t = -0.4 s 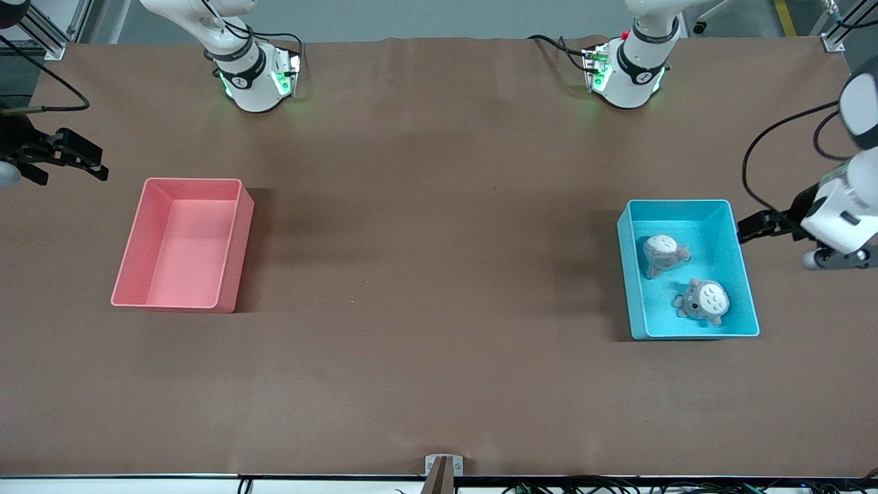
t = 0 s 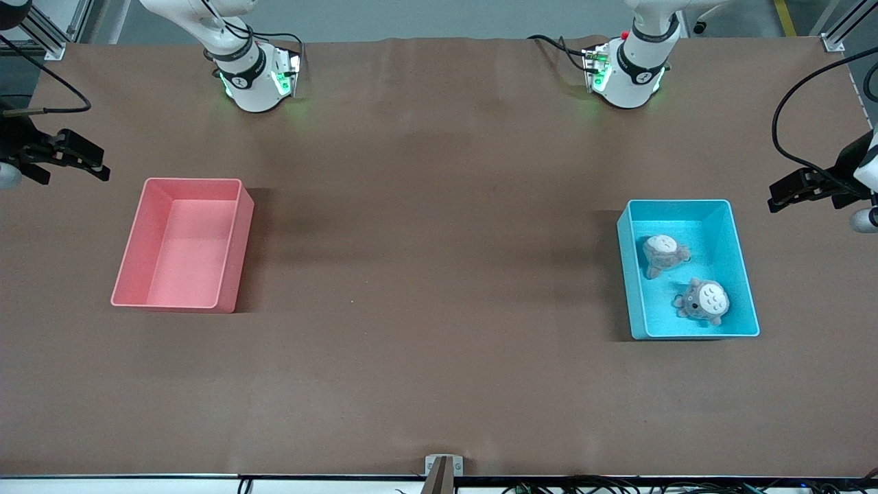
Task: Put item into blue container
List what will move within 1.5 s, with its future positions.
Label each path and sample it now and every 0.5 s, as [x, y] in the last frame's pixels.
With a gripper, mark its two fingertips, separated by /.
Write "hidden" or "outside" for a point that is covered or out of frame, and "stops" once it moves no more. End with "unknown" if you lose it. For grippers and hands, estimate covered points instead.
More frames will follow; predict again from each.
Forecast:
robot's left gripper: [773, 207]/[833, 203] [771, 203]/[830, 200] [790, 177]/[852, 174] [788, 175]/[851, 171]

